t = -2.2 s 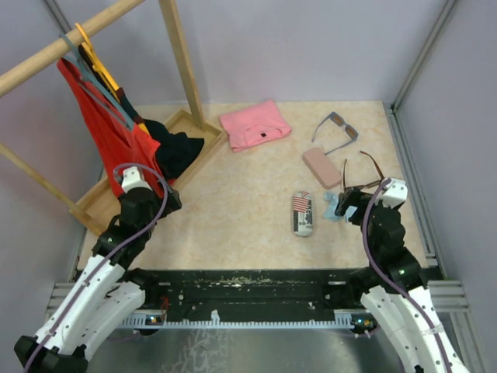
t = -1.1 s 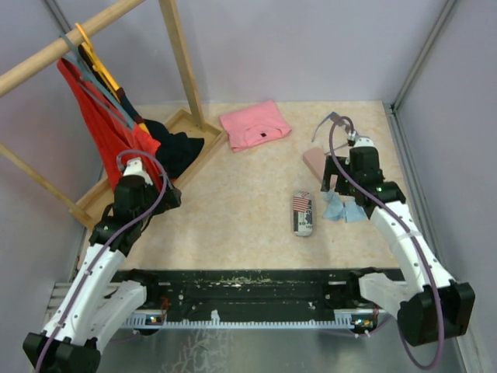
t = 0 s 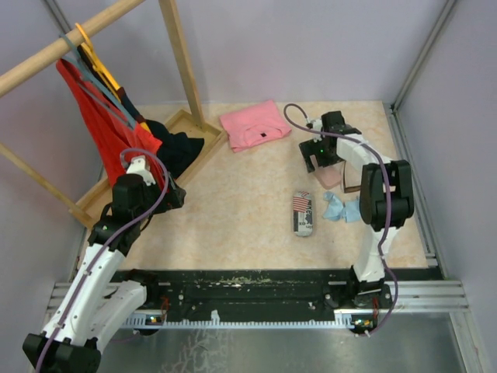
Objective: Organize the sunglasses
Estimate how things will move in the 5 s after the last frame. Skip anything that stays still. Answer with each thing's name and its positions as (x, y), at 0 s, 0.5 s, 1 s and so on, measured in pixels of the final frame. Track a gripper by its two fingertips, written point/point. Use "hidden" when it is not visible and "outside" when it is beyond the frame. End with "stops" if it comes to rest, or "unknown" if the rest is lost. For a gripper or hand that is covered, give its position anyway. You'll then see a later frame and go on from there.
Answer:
pink glasses case: (322, 168) (322, 168) (322, 168) (317, 155) (295, 166) (275, 184) (264, 191) (258, 194) (257, 200) (257, 210) (258, 219)
robot's left gripper: (158, 197)/(183, 191) (159, 197)/(184, 191) (159, 197)/(183, 191) (159, 195)/(183, 190) (175, 185)/(195, 185) (213, 195)/(223, 210) (233, 198)/(242, 218) (193, 181)/(213, 194) (185, 190)/(207, 199) (179, 196)/(202, 200) (175, 199)/(198, 201)
robot's right gripper: (309, 171)/(330, 164) (309, 169)/(330, 160) (311, 171)/(326, 164) (309, 150)/(327, 145) (278, 166)/(295, 161) (256, 189)/(266, 181) (255, 196)/(261, 183) (256, 194)/(268, 179) (255, 195)/(272, 186) (252, 210)/(271, 210) (248, 216)/(267, 215)

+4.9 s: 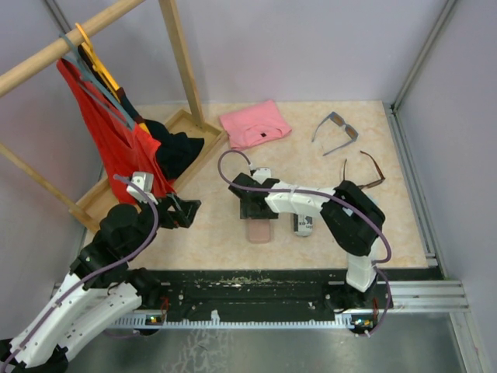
pink glasses case: (258, 219) (256, 218) (256, 218) (256, 218) (256, 218) (256, 218) (255, 218) (253, 217) (248, 208) (250, 197) (255, 204)
robot's left gripper: (175, 198)/(199, 201) (168, 197)/(193, 197) (188, 202)/(212, 199) (233, 208)/(260, 206) (243, 214)/(268, 213) (241, 216)/(264, 215) (241, 215)/(264, 214) (243, 215)/(263, 214) (237, 199)/(257, 201) (241, 186)/(253, 201) (254, 191)/(256, 216)
robot's right gripper: (249, 216)/(268, 216) (241, 211)/(265, 209) (279, 190)/(306, 191) (300, 192)/(327, 196) (306, 197)/(333, 203) (305, 199)/(332, 204) (304, 200)/(330, 205) (303, 200)/(330, 204) (298, 197)/(322, 197) (277, 205)/(288, 186) (269, 225)/(268, 190)

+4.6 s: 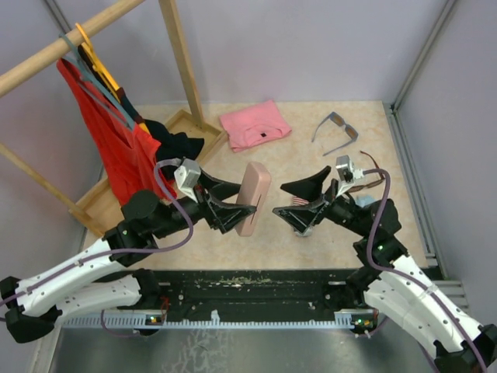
pink glasses case: (252, 199) (256, 205) (259, 212) (261, 211) (262, 209) (262, 208) (258, 187) (256, 172) (257, 173) (255, 189) (246, 194)
robot's left gripper: (245, 188)/(255, 206) (255, 192)/(256, 220) (257, 198)/(254, 229) (260, 194)/(258, 224) (260, 194)/(259, 224) (260, 193)/(259, 223) (249, 176)/(257, 202) (230, 162)/(247, 178) (213, 159)/(234, 182) (187, 179)/(208, 198) (177, 186)/(200, 201)
robot's right gripper: (274, 206)/(281, 185) (270, 229)/(266, 192) (267, 234)/(265, 194) (263, 236)/(260, 197) (259, 233)/(257, 197) (260, 227)/(258, 199) (258, 203)/(266, 183) (251, 180)/(267, 170) (256, 188)/(273, 176) (265, 205)/(274, 184) (250, 199)/(261, 178)

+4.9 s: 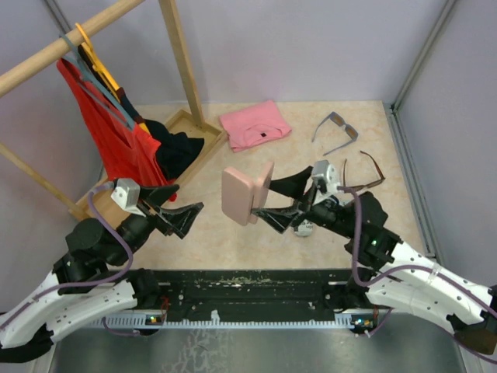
pink glasses case: (246, 194) (245, 196) (243, 201) (241, 208) (240, 214) (241, 216) (240, 218) stops
robot's left gripper: (180, 186)/(202, 202) (165, 190)/(191, 200) (164, 194)/(192, 201) (163, 198)/(190, 204) (163, 198)/(191, 204) stops
robot's right gripper: (253, 206)/(262, 184) (255, 192)/(266, 172) (254, 213)/(253, 197) (245, 211)/(243, 198) (245, 219)/(242, 207) (246, 221)/(243, 209) (245, 223)/(242, 212) (245, 226)/(242, 214) (245, 229)/(243, 212) (239, 244)/(240, 222) (238, 232)/(242, 200)

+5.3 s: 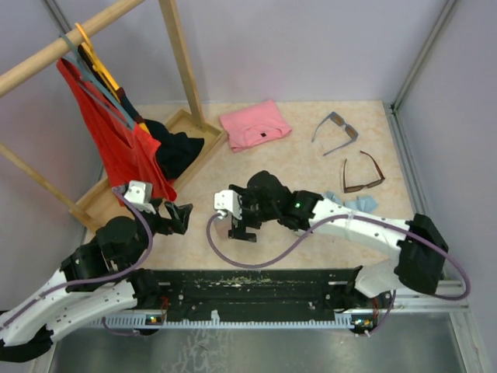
pink glasses case: (239, 221) (239, 221) (240, 220) (242, 218) (248, 208) (254, 194) stops
robot's left gripper: (163, 199)/(191, 204) (160, 199)/(188, 204) (160, 199)/(188, 204) (160, 199)/(188, 204) (160, 199)/(188, 204) (161, 199)/(188, 204) (161, 199)/(188, 204) (161, 199)/(189, 204) (181, 203)/(208, 209) (189, 207)/(214, 211) (184, 207)/(210, 211)
robot's right gripper: (232, 235)/(233, 206) (230, 229)/(229, 206) (234, 229)/(233, 217) (234, 224)/(234, 221) (238, 207)/(240, 204) (241, 184)/(244, 184) (241, 184)/(246, 185) (236, 182)/(249, 181) (260, 155)/(271, 155) (254, 166)/(263, 164) (253, 175)/(261, 172)

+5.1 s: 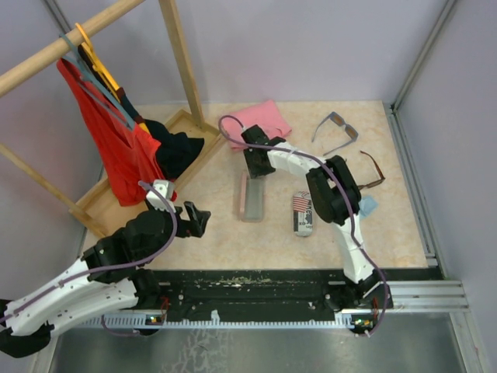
pink glasses case: (252, 197) (245, 207) (238, 211) (238, 211) (238, 211) (238, 212) (240, 212) (245, 207) (245, 198) stops
robot's left gripper: (183, 208)/(209, 212) (183, 211)/(209, 214) (187, 223)/(212, 221) (194, 224)/(216, 223) (202, 217)/(220, 216) (202, 217)/(220, 217) (211, 213)/(225, 214) (220, 210)/(232, 212) (218, 201)/(235, 204) (206, 196)/(229, 197) (197, 151)/(221, 151)
robot's right gripper: (255, 177)/(264, 175) (268, 196)/(277, 194) (267, 212)/(277, 210) (273, 213)/(283, 211) (265, 220)/(275, 221) (261, 220)/(271, 222) (255, 215)/(263, 218) (260, 206)/(267, 209) (258, 195)/(268, 198) (267, 190)/(282, 193) (295, 186)/(315, 191)

